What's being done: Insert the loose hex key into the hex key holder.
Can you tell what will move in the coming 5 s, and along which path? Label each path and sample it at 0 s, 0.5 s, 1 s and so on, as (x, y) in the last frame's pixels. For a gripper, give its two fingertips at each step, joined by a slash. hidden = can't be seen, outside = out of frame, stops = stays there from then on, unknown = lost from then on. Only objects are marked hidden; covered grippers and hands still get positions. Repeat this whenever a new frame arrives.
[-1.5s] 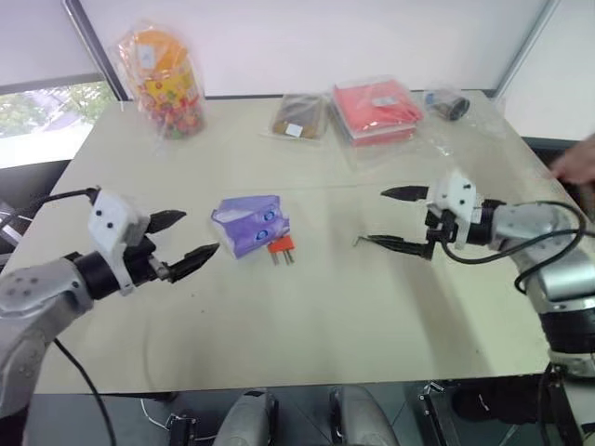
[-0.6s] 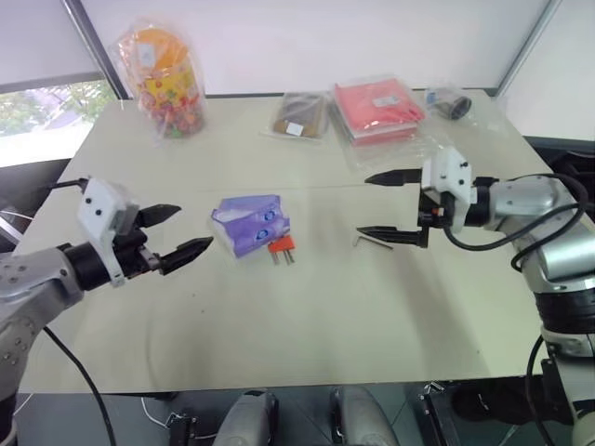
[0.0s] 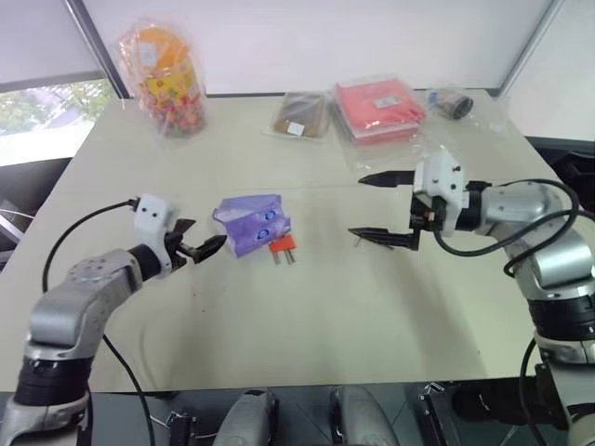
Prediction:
purple tissue pack: (251, 224) (185, 227) (120, 230) (49, 240) (40, 260) (28, 266) stops
left gripper: (196, 221)/(227, 235) (150, 229)/(181, 244) (104, 237)/(135, 252) (54, 251)/(84, 266) (28, 260)/(51, 273) (82, 193)/(139, 196) (171, 222)/(204, 240) (169, 224)/(202, 242) (165, 224)/(199, 240) (165, 221)/(200, 237) (169, 213)/(204, 229)
right gripper: (357, 181)/(348, 230) (351, 184)/(342, 232) (346, 188)/(336, 235) (338, 188)/(328, 236) (335, 189)/(326, 237) (338, 188)/(327, 231) (299, 205)/(296, 243) (294, 215)/(293, 252) (282, 220)/(279, 257) (279, 222)/(276, 255) (281, 224)/(281, 244)

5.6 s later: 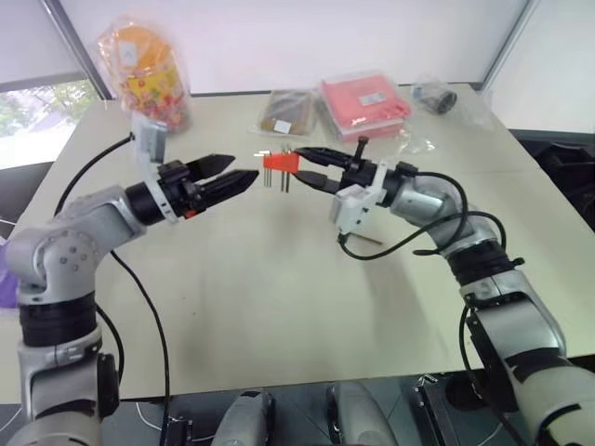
orange hex key holder: (281, 165) (277, 171) (274, 177) (278, 179) (279, 180) (271, 182) (266, 183) (265, 184) (267, 177) (274, 167) (276, 164)
metal hex key: (363, 239) (363, 239) (363, 239) (363, 239) (363, 239) (364, 239) (367, 238) (369, 233) (345, 166) (307, 102) (289, 121)
left gripper: (235, 157)/(259, 172) (259, 159)/(277, 174) (265, 164)/(283, 181) (274, 170)/(286, 180) (279, 176)/(287, 182) (272, 180)/(280, 184) (268, 181)/(275, 186) (266, 182)/(273, 187) (269, 174)/(277, 179) (275, 164)/(283, 168) (277, 161)/(284, 165)
right gripper: (294, 151)/(292, 172) (289, 155)/(288, 178) (285, 163)/(285, 183) (288, 158)/(287, 189) (300, 155)/(297, 196) (343, 175)/(334, 217) (369, 210)/(357, 236) (361, 219)/(356, 229) (336, 152)/(333, 156) (306, 79)/(302, 84) (286, 99)/(283, 104)

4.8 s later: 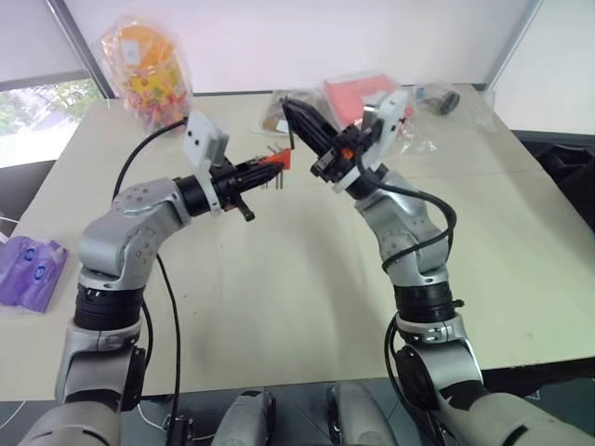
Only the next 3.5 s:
orange hex key holder: (276, 164) (276, 164) (278, 164) (278, 164) (279, 161) (293, 181) (327, 235) (343, 258)
metal hex key: (289, 122) (289, 122) (286, 126) (286, 129) (289, 147) (303, 181) (337, 235) (352, 257)
left gripper: (277, 161)/(284, 165) (277, 161)/(285, 165) (278, 161)/(286, 165) (279, 161)/(286, 165) (279, 158)/(286, 162) (294, 177)/(300, 180) (330, 228)/(335, 231) (350, 248)/(354, 252)
right gripper: (286, 99)/(283, 104) (286, 99)/(282, 104) (282, 104)/(278, 109) (286, 105)/(277, 112) (326, 119)/(301, 138) (375, 152)/(344, 181) (395, 176)/(368, 212) (405, 184)/(379, 223)

